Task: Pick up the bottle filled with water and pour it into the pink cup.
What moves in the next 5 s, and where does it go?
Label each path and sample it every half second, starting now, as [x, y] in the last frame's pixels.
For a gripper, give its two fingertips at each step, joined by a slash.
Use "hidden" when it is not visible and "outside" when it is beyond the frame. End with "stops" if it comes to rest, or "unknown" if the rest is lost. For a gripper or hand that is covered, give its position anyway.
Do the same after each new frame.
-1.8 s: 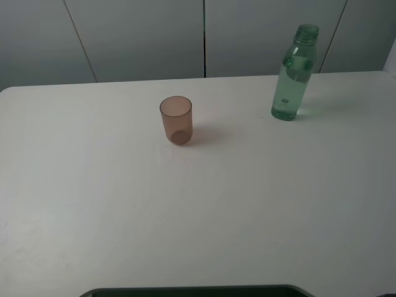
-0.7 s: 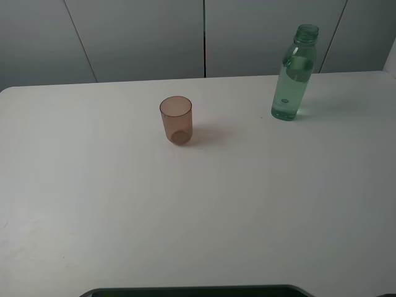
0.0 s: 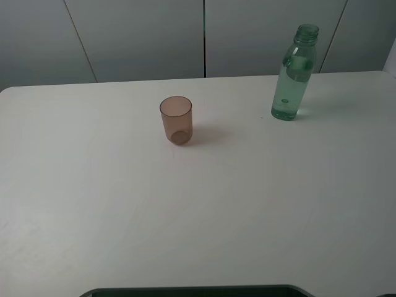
black robot gripper: outside outside outside outside outside [306, 40]/[338, 45] [289, 70]/[322, 76] [282, 66]/[316, 70] [276, 64]/[312, 65] [274, 67]/[310, 67] [278, 68]/[308, 69]

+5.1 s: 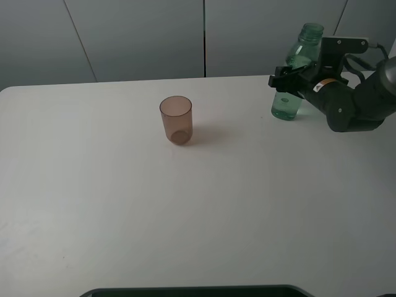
green transparent bottle: [297, 72] [296, 72] [301, 55] [295, 38] [252, 47] [231, 55] [224, 60] [219, 62] [218, 63] [219, 64] [220, 66]
black robot gripper: [278, 68]/[308, 69] [277, 69]/[307, 70] [282, 54]/[312, 52] [276, 38]/[306, 35] [233, 56]/[265, 46] [220, 70]/[239, 45] [217, 75]/[228, 47] [216, 76]/[220, 48] [215, 76]/[216, 49] [217, 78]/[215, 50] [219, 80]/[214, 51]

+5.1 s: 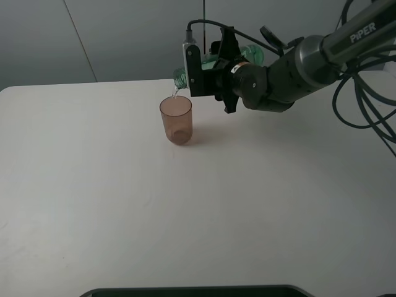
green transparent bottle: [220, 66] [220, 66] [223, 64] [227, 61] [229, 60] [231, 58] [232, 55] [230, 56] [228, 42] [238, 9] [290, 13]
black robot gripper: [219, 80]/[214, 51] [220, 80]/[214, 51] [223, 78]/[216, 50] [227, 75]/[220, 47] [229, 74]/[221, 46] [231, 72]/[222, 45] [233, 70]/[222, 42] [227, 70]/[224, 42] [217, 56]/[233, 30] [219, 13]/[249, 6] [273, 11]/[304, 9]

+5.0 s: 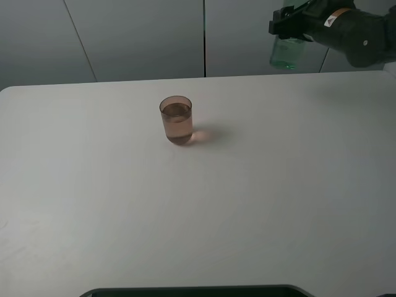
green transparent bottle: [295, 14] [329, 55] [331, 62] stops
black robot gripper: [278, 12]/[309, 10] [312, 51]/[340, 53] [314, 57]/[343, 60] [310, 54]/[346, 56] [329, 17]/[364, 18] [362, 10]/[386, 7] outside outside outside outside outside

